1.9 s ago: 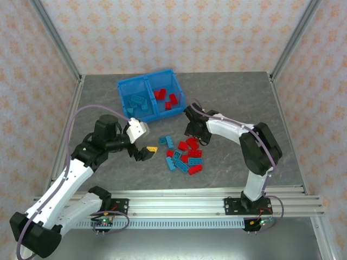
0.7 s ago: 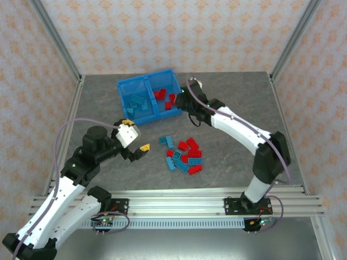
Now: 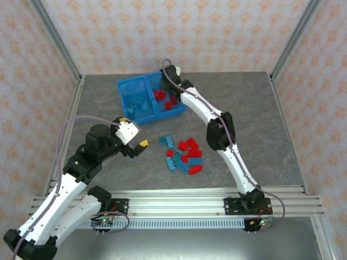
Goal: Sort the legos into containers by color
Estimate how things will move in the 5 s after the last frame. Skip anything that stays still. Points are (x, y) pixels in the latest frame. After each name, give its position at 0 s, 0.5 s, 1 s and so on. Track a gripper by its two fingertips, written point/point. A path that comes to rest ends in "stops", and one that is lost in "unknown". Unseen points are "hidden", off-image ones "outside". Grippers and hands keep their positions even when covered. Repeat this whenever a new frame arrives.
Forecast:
long blue brick: (169, 142) (169, 142) (169, 142) (169, 142) hidden hidden hidden hidden hidden (139, 112) (139, 112)
robot's left gripper: (131, 122)/(146, 140) (130, 122)/(146, 139) (131, 122)/(146, 139) (132, 122)/(147, 139) (132, 122)/(147, 139) (129, 121)/(145, 138) (102, 116)/(125, 124) (99, 116)/(122, 124) (104, 117)/(126, 125) (118, 118)/(137, 119) (146, 144)/(161, 138)
robot's right gripper: (163, 84)/(168, 85) (162, 89)/(170, 91) (171, 92)/(181, 94) (163, 139)/(172, 137) (168, 144)/(173, 143) (168, 135)/(171, 134) (143, 105)/(146, 105) (136, 105)/(139, 104) (135, 106)/(141, 105) (163, 109)/(172, 106) (181, 127)/(195, 125)

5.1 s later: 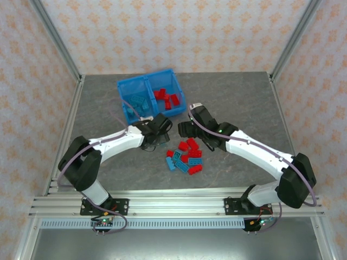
small blue brick: (162, 141) hidden hidden hidden hidden (134, 116) stops
long red brick: (192, 144) (192, 144) (192, 144) (192, 144) (192, 144) (192, 144) (192, 144) hidden hidden (178, 106) hidden
square red brick: (183, 146) (183, 146) (183, 146) (183, 146) (183, 146) (183, 146) (183, 146) (182, 145) (176, 141) (173, 139) (173, 139)
robot's left gripper: (148, 142)/(163, 137) (155, 143)/(166, 139) (156, 137)/(161, 135) (133, 105)/(138, 104) (132, 113)/(141, 110) (129, 98)/(141, 97) (156, 140)/(158, 154) (157, 151)/(155, 168) (157, 150)/(155, 168) (153, 137)/(156, 160) (134, 121)/(148, 140)
robot's right gripper: (182, 126)/(197, 124) (186, 126)/(203, 123) (188, 133)/(203, 128) (184, 136)/(199, 131) (185, 136)/(199, 131) (182, 138)/(197, 134) (186, 145)/(198, 141) (191, 147)/(200, 144) (192, 145)/(197, 144) (177, 112)/(182, 111) (163, 94)/(168, 94)

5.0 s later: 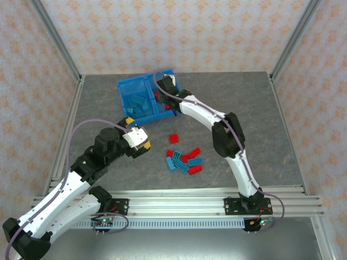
long red brick: (194, 153) (194, 153) (194, 153) (193, 154) (193, 154) (193, 153) hidden hidden hidden hidden (168, 88)
robot's left gripper: (134, 122)/(148, 140) (131, 120)/(146, 138) (134, 121)/(148, 139) (143, 125)/(153, 145) (153, 137)/(156, 159) (155, 143)/(154, 165) (151, 139)/(153, 162) (132, 119)/(147, 137) (128, 118)/(144, 134) (128, 118)/(144, 134) (122, 116)/(142, 125)
robot's right gripper: (163, 95)/(168, 94) (160, 98)/(167, 97) (165, 95)/(174, 95) (189, 138)/(201, 141) (192, 150)/(204, 155) (193, 152)/(198, 153) (182, 120)/(186, 120) (162, 89)/(165, 89) (167, 84)/(171, 82) (164, 83)/(171, 81) (180, 99)/(192, 98)

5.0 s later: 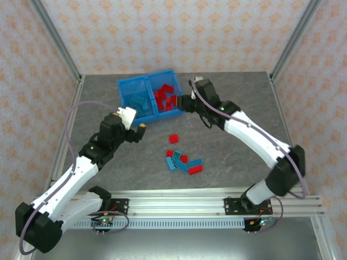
light blue long brick: (170, 164) (170, 164) (169, 164) (168, 166) (158, 155) hidden hidden hidden hidden hidden (133, 104)
robot's left gripper: (122, 116)/(142, 124) (130, 121)/(148, 118) (160, 161)/(175, 156) (164, 166)/(171, 163) (155, 151)/(160, 151) (135, 105)/(140, 104) (133, 102)/(140, 101) (132, 97)/(144, 95) (133, 120)/(151, 134) (148, 148)/(153, 170) (152, 154)/(153, 177)
robot's right gripper: (180, 100)/(192, 99) (187, 131)/(205, 130) (189, 136)/(206, 133) (190, 140)/(207, 137) (189, 152)/(205, 149) (187, 148)/(203, 147) (187, 145)/(203, 145) (185, 146)/(201, 146) (169, 144)/(185, 143) (169, 138)/(179, 137) (170, 136)/(177, 135)

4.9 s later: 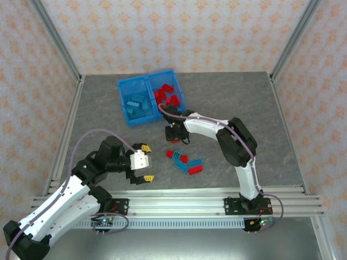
square red brick: (175, 139) hidden hidden (164, 100) (164, 100) (164, 100) (164, 100) (164, 100) (164, 100) hidden hidden
robot's left gripper: (151, 152)/(153, 175) (148, 148)/(152, 171) (136, 136)/(147, 156) (135, 135)/(146, 155) (133, 135)/(146, 153) (137, 124)/(156, 124) (158, 153)/(171, 149) (161, 154)/(172, 150) (163, 158)/(168, 156) (159, 114)/(164, 113) (163, 93)/(167, 92)
robot's right gripper: (170, 138)/(177, 137) (165, 111)/(172, 110) (164, 93)/(170, 92) (161, 93)/(170, 93) (177, 91)/(190, 90) (190, 137)/(204, 135) (188, 144)/(201, 142) (187, 144)/(201, 142) (187, 144)/(201, 142) (186, 137)/(199, 136) (188, 133)/(203, 132)

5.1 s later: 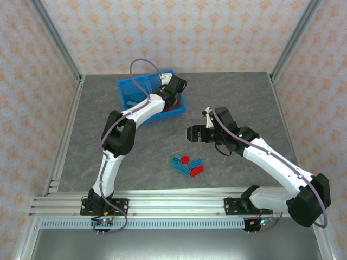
teal blue brick: (176, 160) (176, 160) (176, 160) (176, 160) (176, 161) (177, 162) (177, 162) hidden hidden (134, 114) (134, 114)
square red brick: (185, 160) (185, 160) (185, 160) (185, 160) (185, 163) (185, 166) stops
robot's left gripper: (163, 92)/(168, 91) (162, 86)/(170, 85) (141, 87)/(153, 88) (150, 149)/(150, 173) (152, 157)/(149, 180) (152, 155)/(151, 178) (153, 155)/(151, 178) (148, 146)/(152, 168) (107, 125)/(127, 138) (98, 126)/(120, 136) (130, 132)/(143, 151)
robot's right gripper: (189, 133)/(203, 132) (189, 133)/(204, 132) (186, 139)/(200, 139) (173, 156)/(186, 153) (170, 161)/(183, 157) (171, 160)/(182, 160) (175, 158)/(181, 159) (151, 123)/(157, 123) (131, 105)/(137, 105) (129, 106)/(138, 104) (149, 104)/(159, 102)

